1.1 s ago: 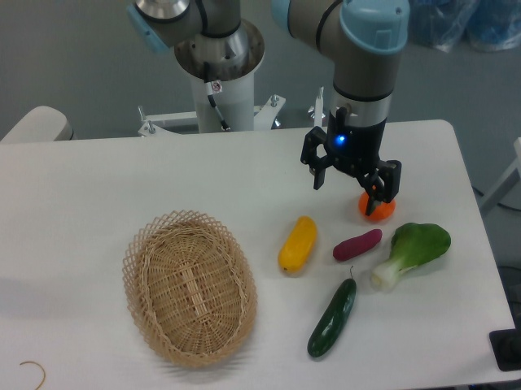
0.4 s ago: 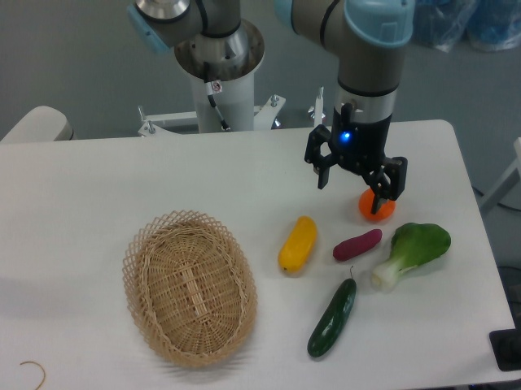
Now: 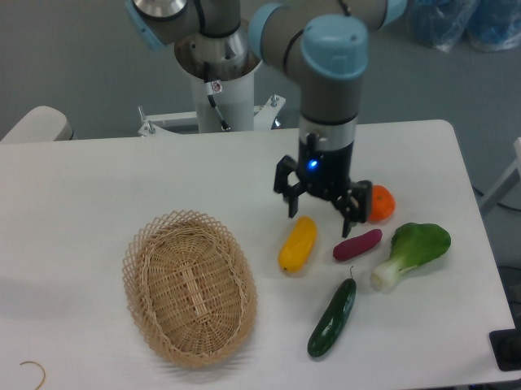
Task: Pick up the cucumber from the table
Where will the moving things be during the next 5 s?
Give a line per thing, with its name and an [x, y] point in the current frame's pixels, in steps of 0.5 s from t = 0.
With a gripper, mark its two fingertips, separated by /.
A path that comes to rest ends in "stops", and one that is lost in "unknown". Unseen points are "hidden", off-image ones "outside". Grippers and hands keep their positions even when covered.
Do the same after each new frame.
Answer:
dark green cucumber: [333, 318] [333, 318] [333, 318] [333, 318] [333, 318] [333, 318] [334, 318] [335, 319] [346, 303] [345, 257] [368, 205]
gripper: [345, 233]/[296, 216] [312, 270]/[266, 251] [337, 319]/[292, 300] [361, 329]/[318, 307] [365, 319]/[323, 299] [358, 319]/[318, 299] [351, 318]/[328, 308] [348, 317]/[331, 309] [365, 308]/[347, 300] [353, 254]/[335, 244] [389, 197]/[373, 185]

